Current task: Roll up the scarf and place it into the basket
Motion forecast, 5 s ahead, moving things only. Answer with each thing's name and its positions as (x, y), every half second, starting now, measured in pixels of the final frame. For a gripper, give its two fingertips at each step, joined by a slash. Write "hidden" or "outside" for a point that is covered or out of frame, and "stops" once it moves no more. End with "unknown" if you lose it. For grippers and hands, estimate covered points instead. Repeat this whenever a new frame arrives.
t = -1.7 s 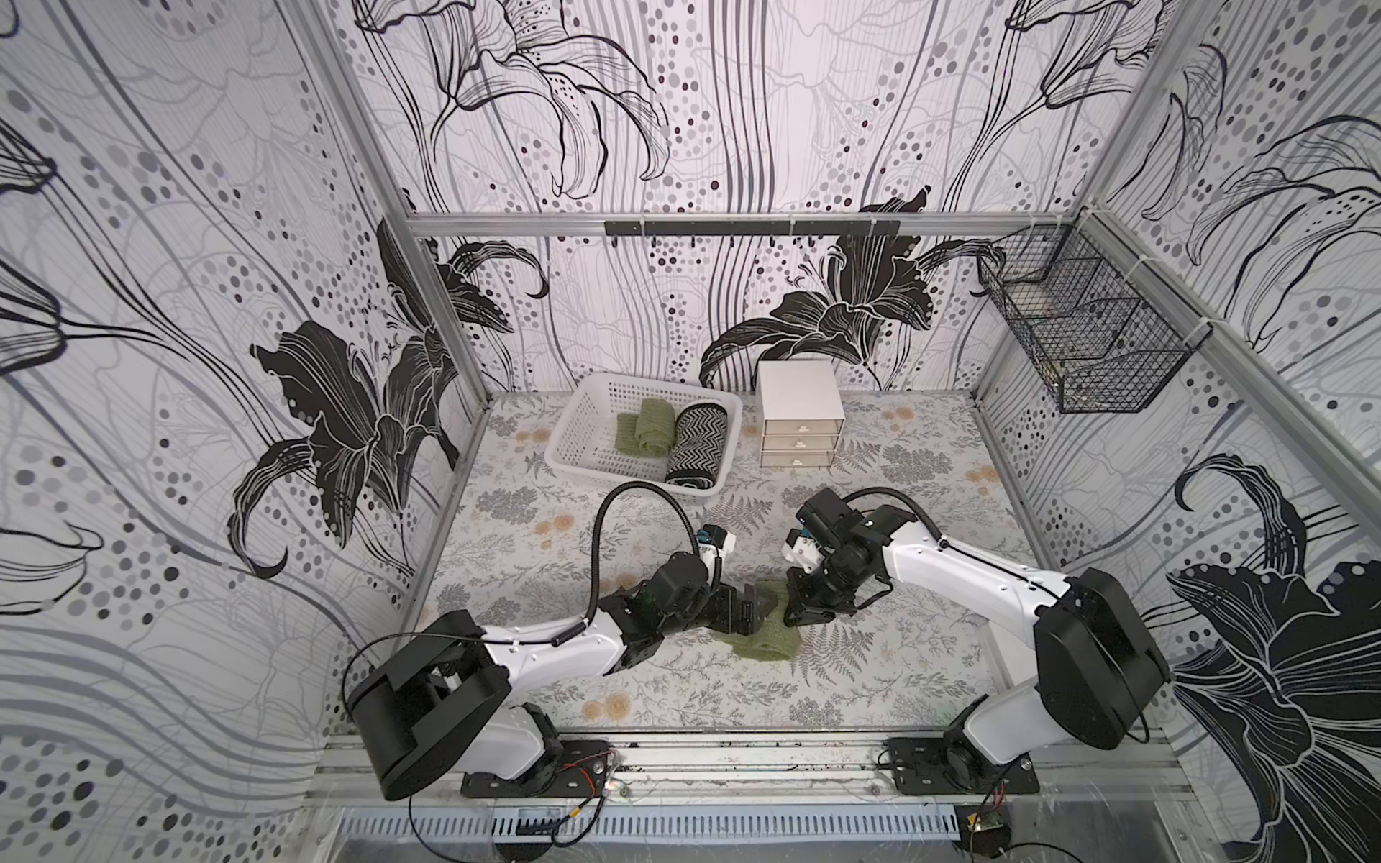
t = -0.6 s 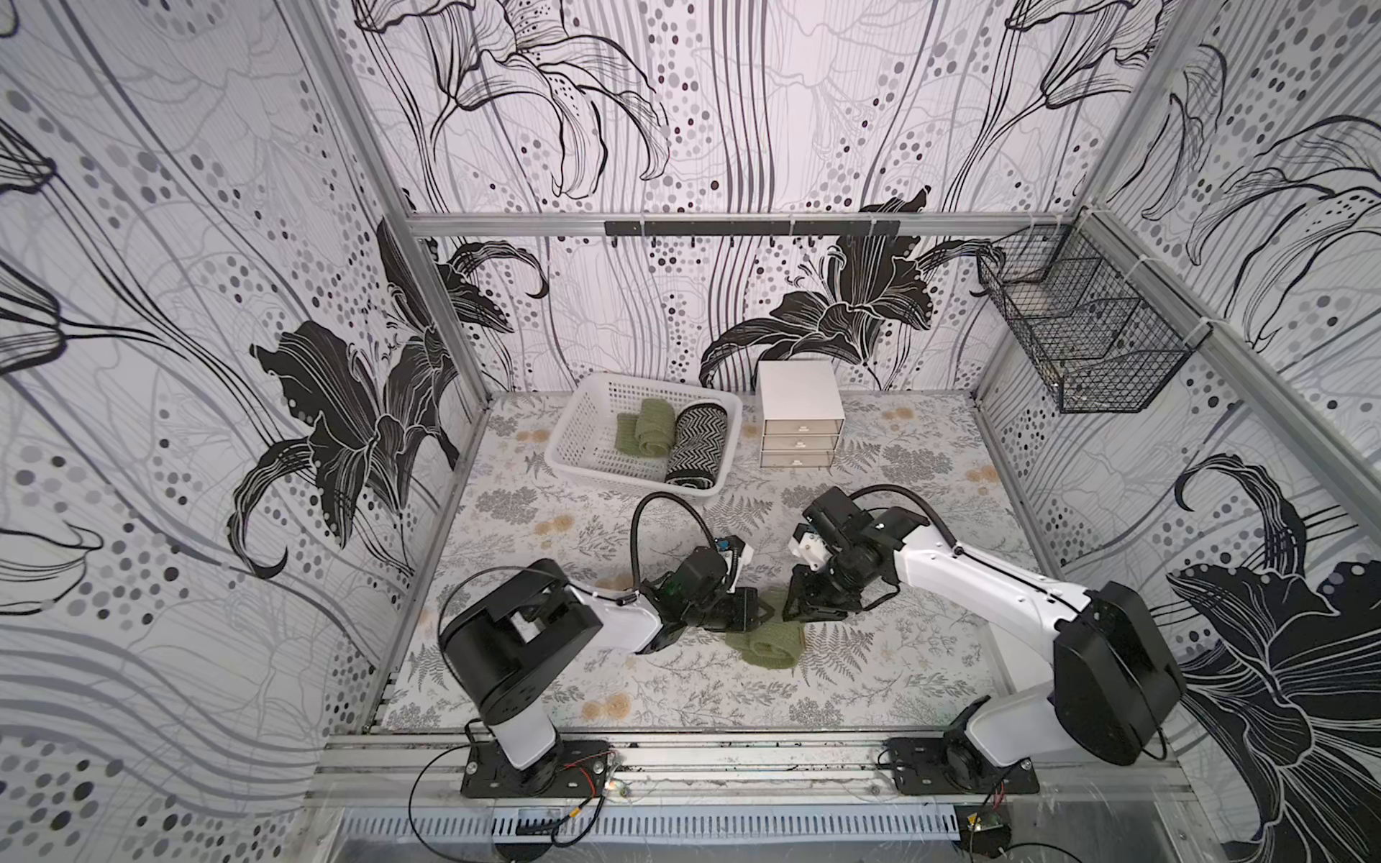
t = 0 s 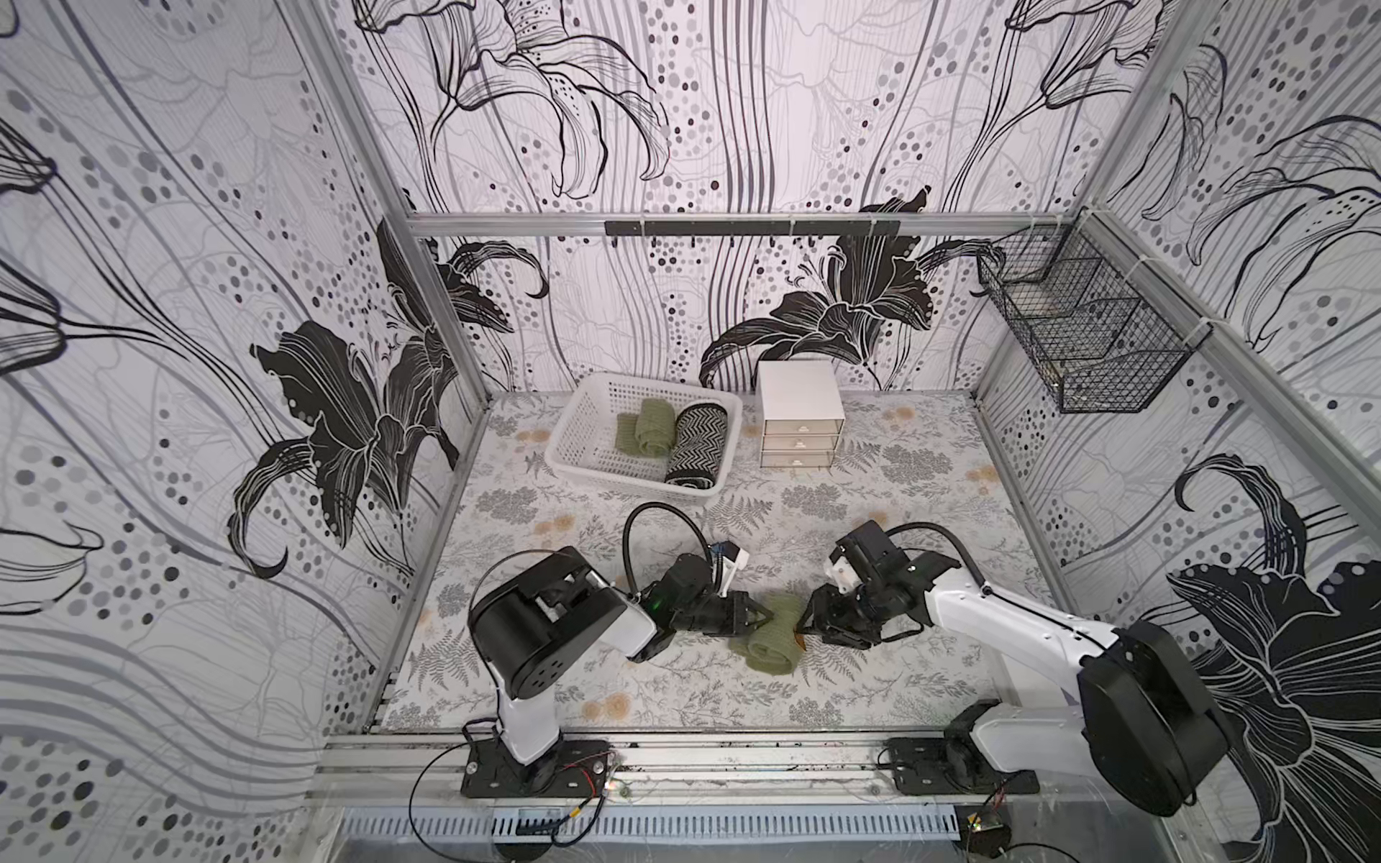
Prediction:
green scarf with orange tag: (773, 632) (765, 635) (769, 635) (790, 634) (801, 636) (801, 636) (801, 638) (789, 619) (729, 522) (678, 459) (658, 444)
robot's left gripper: (771, 618)/(771, 618) (764, 629)/(765, 629) (755, 624)/(759, 625) (719, 600)/(757, 605) (765, 627)/(797, 633) (793, 639)/(794, 639) (793, 650)/(794, 650) (764, 631)/(794, 635) (622, 483)/(659, 462) (539, 459)/(576, 426) (534, 439)/(563, 417)
robot's right gripper: (797, 631)/(822, 641) (768, 623)/(786, 640) (763, 627)/(765, 628) (795, 627)/(798, 627) (805, 625)/(809, 625) (794, 626)/(823, 630) (781, 632)/(807, 637) (772, 619)/(776, 619) (719, 515)/(722, 516) (658, 414)/(660, 415) (656, 439)/(658, 440)

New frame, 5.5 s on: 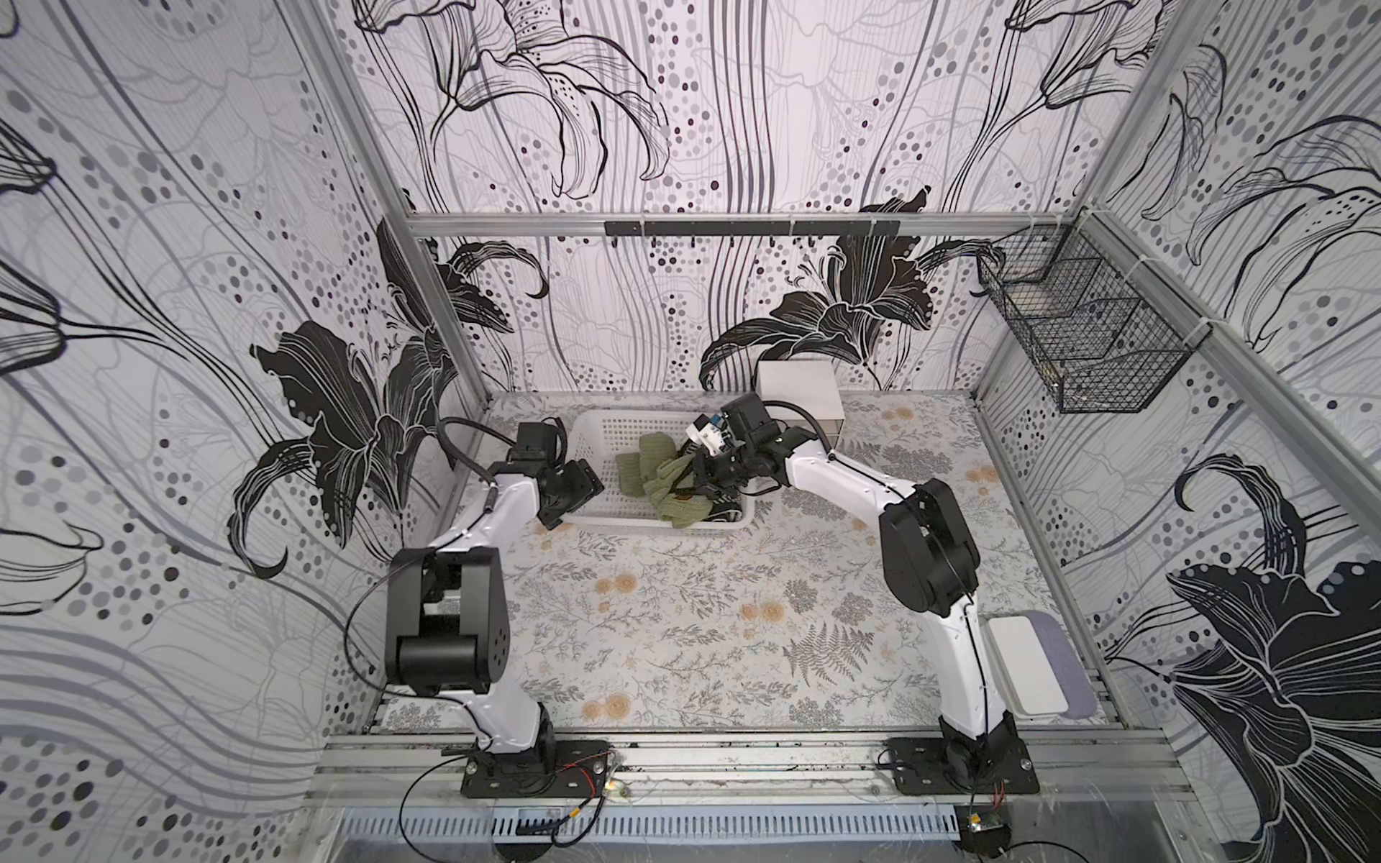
green scarf with orange tag: (675, 488) (617, 453) (624, 477) (626, 486) (624, 493) (624, 498) (620, 497) (623, 488) (623, 481) stops
robot's left gripper: (566, 509)/(596, 484) (534, 481)/(576, 450) (559, 478)/(600, 448) (578, 475)/(620, 449) (573, 482)/(616, 455) (568, 485)/(611, 458) (567, 486)/(611, 459) (569, 485)/(613, 459) (570, 488)/(615, 463) (547, 479)/(592, 452) (484, 551)/(531, 517)
robot's right gripper: (672, 488)/(675, 489) (610, 443)/(612, 443) (620, 477)/(626, 480) (614, 462)/(636, 468) (612, 442)/(643, 445) (649, 478)/(650, 478) (617, 514)/(617, 514) (616, 481)/(616, 481) (636, 439)/(636, 439) (671, 417)/(679, 413) (821, 479)/(873, 465)

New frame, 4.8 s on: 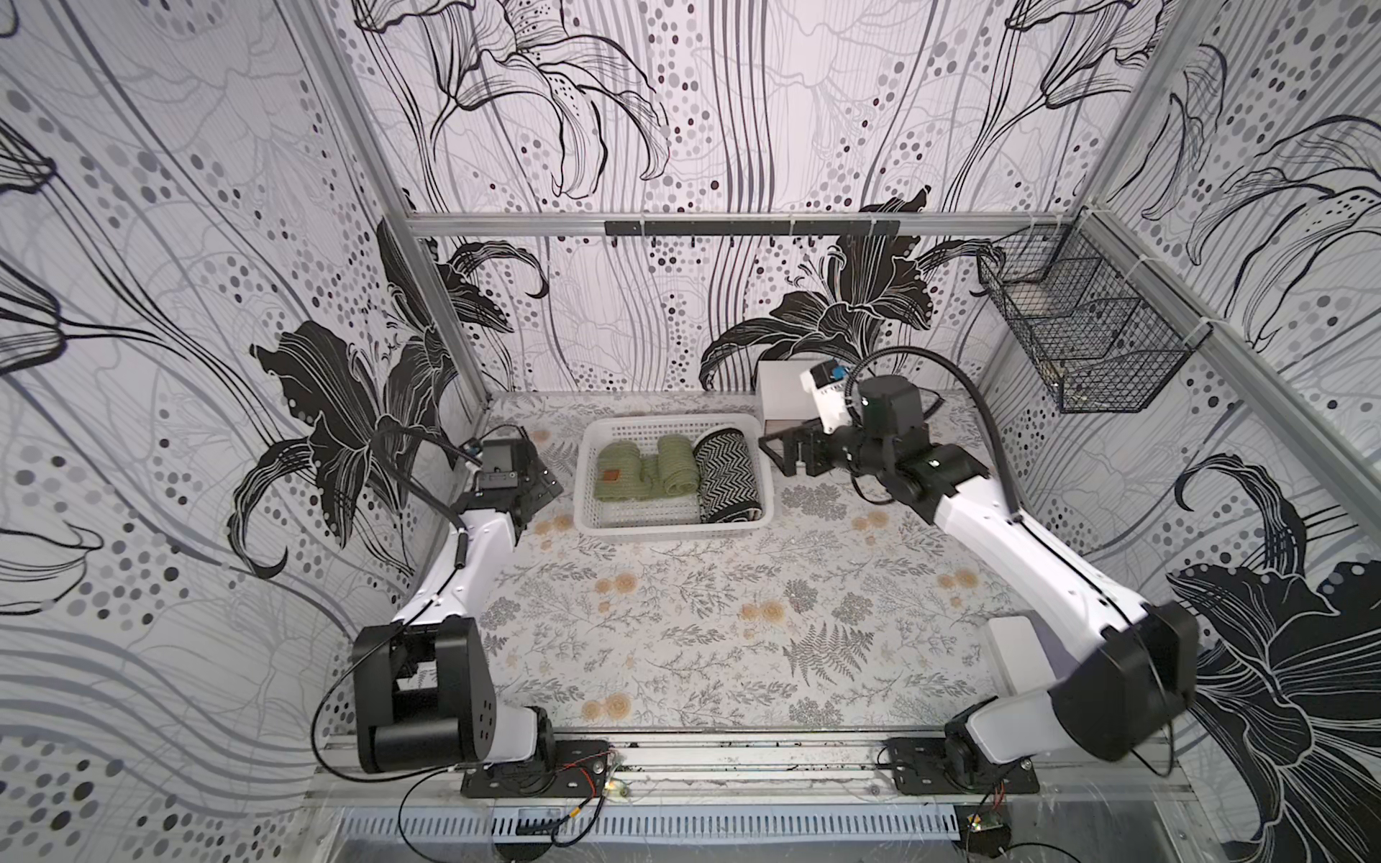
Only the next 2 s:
robot's left gripper: (494, 515)/(541, 482) (491, 552)/(540, 525) (511, 520)/(563, 506) (511, 518)/(562, 503) unknown
robot's right gripper: (762, 443)/(803, 428) (877, 536)/(936, 531) (880, 524)/(933, 521) (886, 516)/(938, 516) unknown

